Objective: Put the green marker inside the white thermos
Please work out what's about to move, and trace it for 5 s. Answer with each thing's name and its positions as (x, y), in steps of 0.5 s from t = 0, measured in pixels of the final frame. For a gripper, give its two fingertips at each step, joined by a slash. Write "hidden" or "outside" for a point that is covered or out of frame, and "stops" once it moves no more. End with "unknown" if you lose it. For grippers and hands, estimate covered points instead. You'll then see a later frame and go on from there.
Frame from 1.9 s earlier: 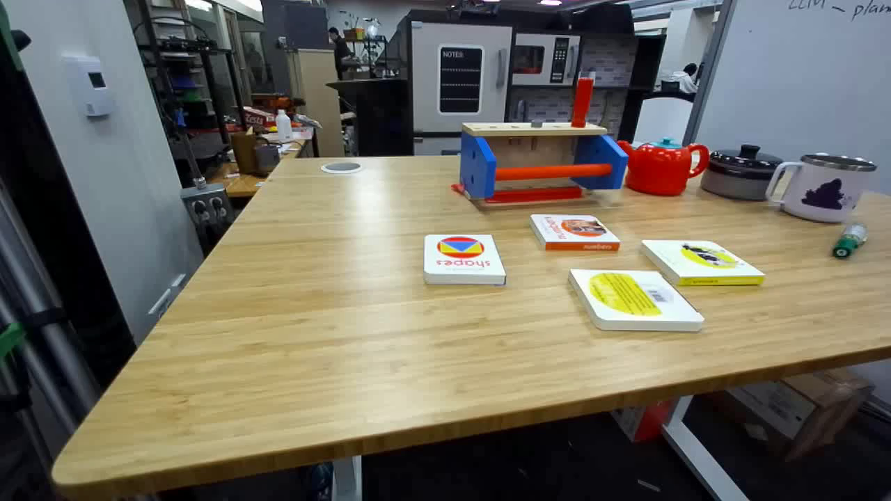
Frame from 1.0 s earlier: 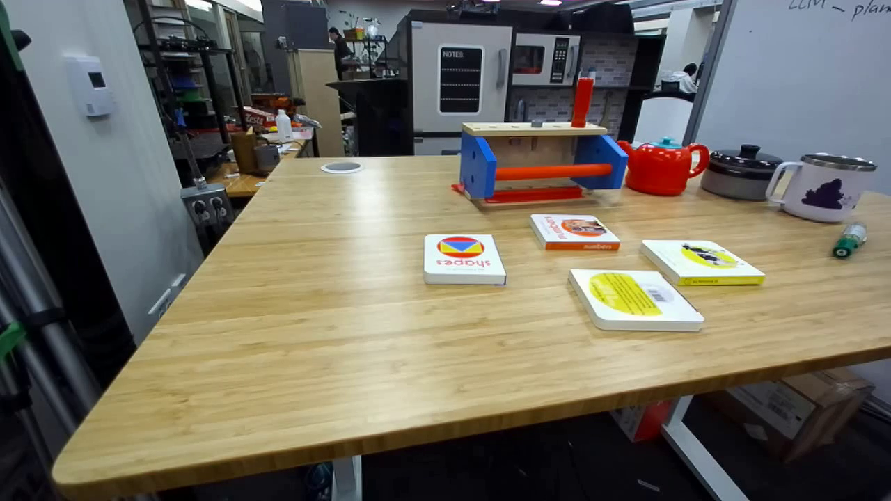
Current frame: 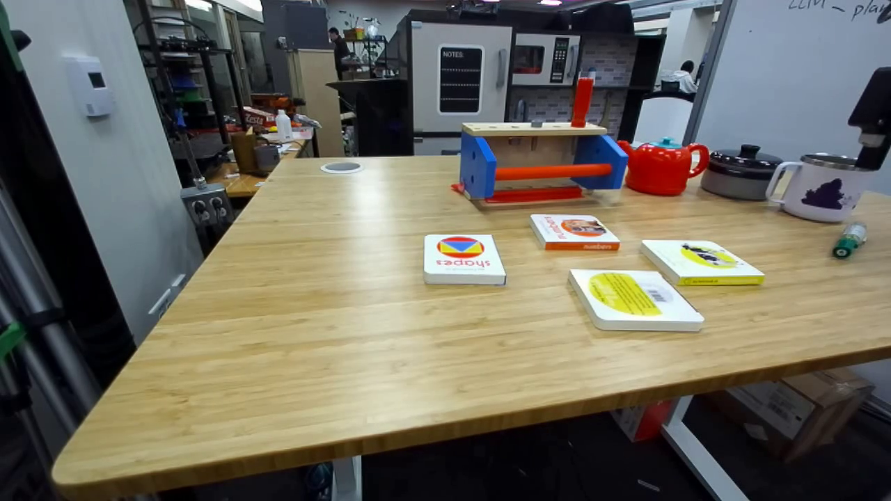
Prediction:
gripper: outside/(869, 167) outside/(869, 168) outside/(869, 168) outside/(852, 178) outside/(848, 186) outside/(848, 187) outside/(848, 186) outside/(836, 199) outside/(823, 210) outside/(821, 216) outside/(826, 225)

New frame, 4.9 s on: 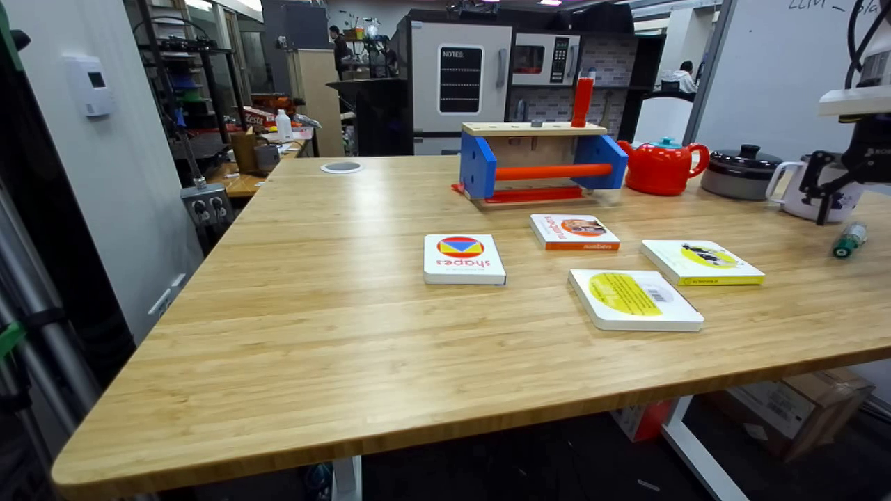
green marker: (849, 241) (849, 241) (849, 241) (849, 241) (849, 241) (855, 242) (868, 245) (877, 241) hidden hidden hidden
gripper: outside/(826, 225) outside/(827, 229) outside/(824, 235) outside/(821, 233) outside/(819, 240) outside/(838, 244) (877, 251)/(855, 249) (883, 251)/(860, 249) outside/(884, 220) outside outside

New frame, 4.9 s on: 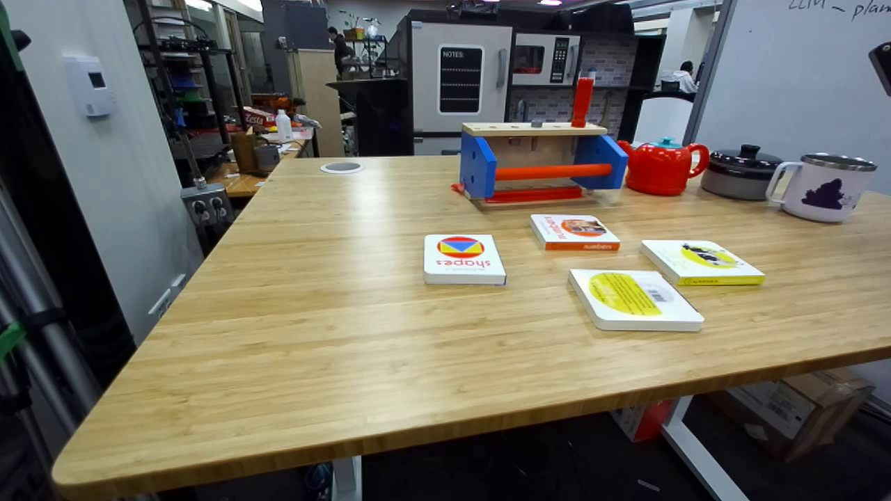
gripper: outside outside outside outside outside outside outside outside outside/(885, 49) outside/(873, 49) (885, 44)/(860, 48)

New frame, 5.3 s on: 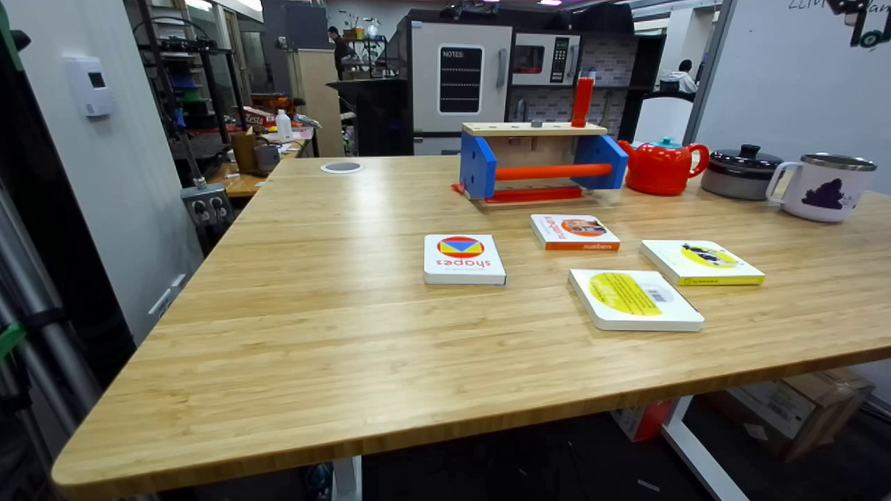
green marker: (869, 38) (880, 9) (883, 27) (885, 49) (881, 85) (877, 123) (852, 128) (852, 129) (855, 145) (851, 155) (840, 162)
gripper: (882, 44)/(858, 47) outside/(889, 51) (890, 56)/(869, 58) outside/(888, 43) outside/(884, 56) outside/(883, 115) (865, 128)/(848, 127) (864, 126)/(848, 126) (868, 144)/(851, 144) (866, 155)/(850, 155) (870, 153)/(830, 152)

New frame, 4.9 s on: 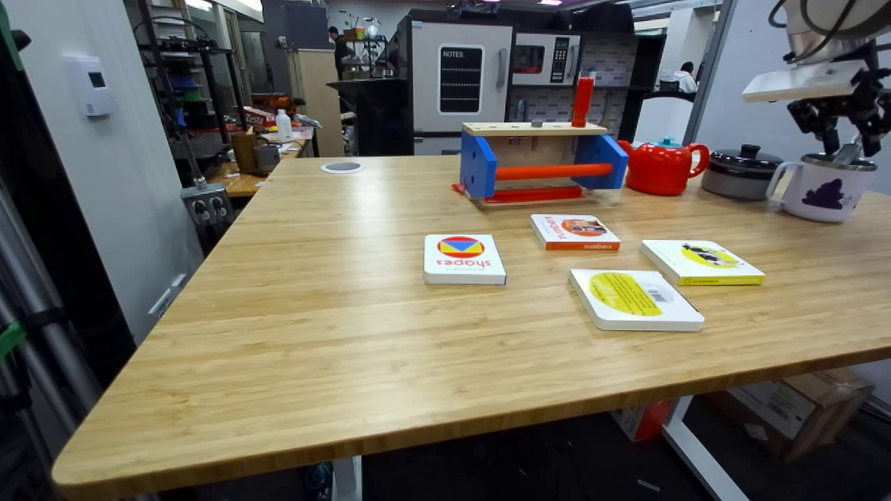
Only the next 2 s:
gripper: (870, 153)/(835, 152) (872, 147)/(807, 146) (852, 134)/(789, 134) (835, 134)/(800, 134) outside/(843, 161)

